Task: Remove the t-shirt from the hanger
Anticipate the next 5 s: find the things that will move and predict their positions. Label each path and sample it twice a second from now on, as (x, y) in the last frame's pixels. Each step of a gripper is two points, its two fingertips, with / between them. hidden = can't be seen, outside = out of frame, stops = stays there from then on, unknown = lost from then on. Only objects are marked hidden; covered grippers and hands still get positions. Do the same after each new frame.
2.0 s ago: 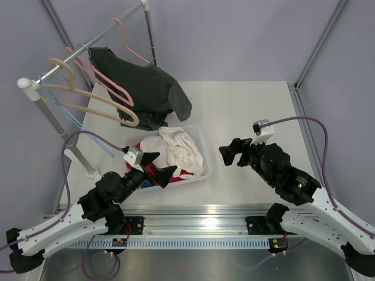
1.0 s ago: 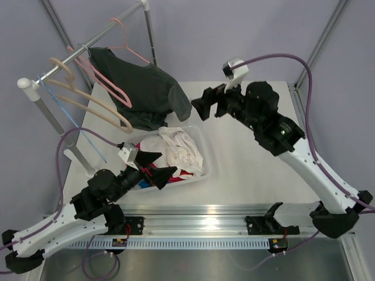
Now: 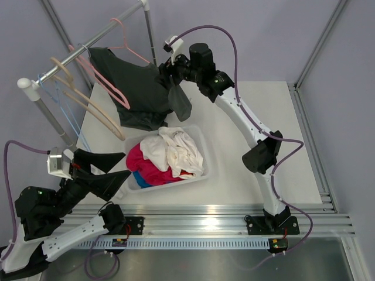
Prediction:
dark green t-shirt: (141, 91) (140, 91) (138, 88) (139, 84) (161, 83) (195, 89) (243, 109) (246, 140) (215, 162) (207, 166) (202, 165)
thin pink wire hanger: (129, 58) (128, 58) (128, 54) (131, 46) (157, 47) (200, 53) (252, 63) (240, 110) (209, 141) (203, 155) (203, 156)
left gripper: (125, 154)/(131, 172) (127, 156)/(134, 172) (128, 156)/(136, 171) (127, 156)/(137, 170) (135, 153)/(147, 169) (148, 145)/(163, 163) (160, 136)/(175, 159) (167, 130)/(179, 159) (181, 124)/(192, 153) (199, 132)/(204, 157) (206, 144)/(208, 161)
right gripper: (156, 79)/(165, 88) (157, 79)/(162, 85) (157, 75)/(161, 79) (159, 68)/(163, 72) (184, 70)/(187, 74) (222, 81)/(224, 84) (267, 105)/(268, 109) (260, 148)/(260, 150) (239, 170)/(239, 173) (238, 180)/(238, 183) (238, 180)/(238, 183)

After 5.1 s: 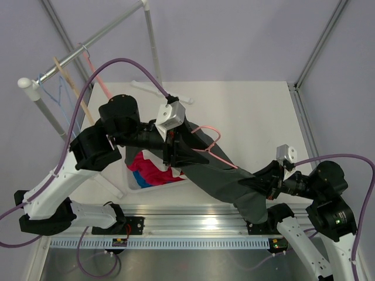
dark green t-shirt: (201, 164) (199, 164) (197, 162) (197, 155) (196, 149) (210, 142) (231, 138) (237, 141) (239, 141) (246, 132) (270, 130)
thin pink wire hanger: (203, 157) (203, 151) (197, 140) (190, 132) (182, 123) (213, 126) (255, 136) (251, 144) (248, 150) (260, 140) (282, 140)
left gripper: (208, 147)/(209, 162) (213, 144)/(214, 148) (205, 128)/(205, 131) (193, 120)/(194, 124) (181, 113)/(182, 116) (162, 109)/(164, 114) (164, 113)/(171, 123) (206, 129)/(219, 149) (220, 136)/(230, 157) (223, 146)/(232, 167) (227, 144)/(237, 164)
right gripper: (238, 180)/(238, 183) (238, 177)/(236, 180) (252, 147)/(235, 162) (253, 135)/(243, 144) (252, 123)/(251, 126) (252, 108)/(251, 111) (260, 104)/(259, 109) (266, 114)/(265, 118) (267, 114)/(266, 119) (273, 101)/(272, 105) (292, 101)/(292, 105)

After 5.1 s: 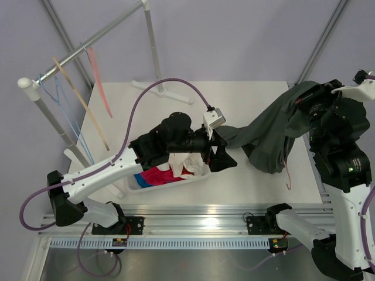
dark green t-shirt: (273, 130) (277, 137) (274, 137) (273, 137) (274, 138) (272, 139) (260, 131) (249, 123) (246, 130) (244, 137) (245, 141)
thin pink wire hanger: (285, 140) (276, 138) (266, 135) (261, 134) (260, 135) (259, 136) (242, 131) (226, 128) (225, 126) (224, 116) (221, 98)
left gripper: (227, 144)/(237, 164) (237, 146)/(246, 164) (240, 149)/(249, 163) (243, 151)/(250, 162) (246, 155)/(250, 163) (241, 158)/(243, 163) (222, 148)/(224, 151) (205, 142)/(207, 145) (203, 147)/(205, 149) (200, 139)/(202, 142) (199, 123)/(200, 125)
right gripper: (295, 101)/(295, 105) (282, 99)/(283, 103) (275, 101)/(275, 104) (272, 103)/(273, 106) (273, 105)/(274, 109) (272, 107)/(273, 110) (271, 95)/(272, 99) (269, 81)/(270, 84) (266, 83)/(267, 86) (264, 93)/(265, 96) (264, 96)/(270, 103)

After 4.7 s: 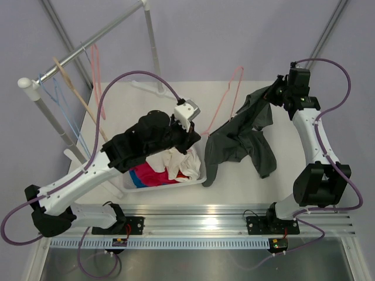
dark green t-shirt: (243, 139) (246, 142) (244, 150) stops
thin pink wire hanger: (223, 112) (220, 91) (210, 114) (198, 179) (194, 194) (193, 198) (191, 194) (194, 180) (181, 112) (160, 54) (141, 37)
left gripper: (199, 136)/(201, 138) (199, 116)/(200, 119) (186, 134)/(187, 137) (170, 186)/(171, 189) (168, 195)/(169, 198) (169, 195)/(169, 198) (169, 183)/(172, 198) (159, 149)/(169, 176) (97, 127)/(103, 156) (102, 132)/(108, 159) (104, 135)/(113, 160)
right gripper: (263, 96)/(264, 99) (264, 96)/(272, 105) (254, 102)/(271, 112) (233, 121)/(235, 143) (222, 145)/(224, 160) (218, 162)/(218, 169) (217, 170)/(217, 174) (227, 168)/(227, 171) (217, 112)/(217, 115) (191, 58)/(191, 61) (170, 43)/(170, 46)

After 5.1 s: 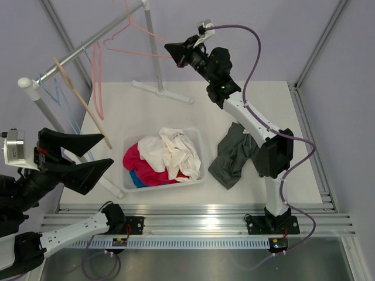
dark green t-shirt: (244, 150) (244, 150) (244, 150) (244, 151) (244, 153) (249, 147) (208, 138) (176, 159) (174, 146) (177, 151) (179, 156)
thin pink wire hanger: (137, 37) (140, 48) (128, 48) (134, 50) (139, 52) (142, 53) (135, 48) stops
left gripper: (104, 135)/(114, 160) (118, 135)/(132, 156) (148, 130)/(167, 147) (157, 137)/(174, 153) (165, 144)/(181, 160) (171, 149)/(186, 165) (158, 145)/(174, 160) (138, 147)/(156, 160) (139, 146)/(158, 157) (149, 152)/(163, 164) (158, 158)/(168, 170)
right gripper: (165, 44)/(165, 47) (169, 62)/(179, 79) (220, 78)/(224, 96) (230, 98)/(234, 111) (239, 118)/(243, 126) (249, 124)/(252, 127) (214, 110)/(215, 113) (182, 110)/(183, 113) (169, 107)/(170, 111) (173, 123)/(176, 129) (178, 140)/(182, 147)

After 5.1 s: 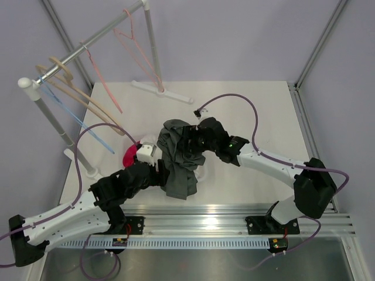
dark green t-shirt: (179, 157) (177, 156) (173, 153) (173, 153) (173, 153) (173, 151) (172, 148) (171, 148) (171, 150) (170, 152) (169, 156)
left gripper: (161, 160)/(169, 172) (160, 156)/(165, 166) (159, 149)/(162, 154) (159, 142)/(163, 153) (158, 145)/(167, 159) (158, 152)/(165, 161) (157, 154)/(161, 160) (155, 155)/(162, 160) (137, 140)/(156, 147) (139, 141)/(160, 147) (136, 142)/(160, 146)
right gripper: (179, 144)/(184, 152) (184, 145)/(192, 156) (191, 156)/(199, 165) (186, 155)/(192, 161) (180, 153)/(183, 157) (178, 150)/(181, 154) (178, 146)/(181, 150) (181, 147)/(184, 152) (188, 140)/(191, 144) (184, 139)/(186, 143) (180, 151)/(183, 155)

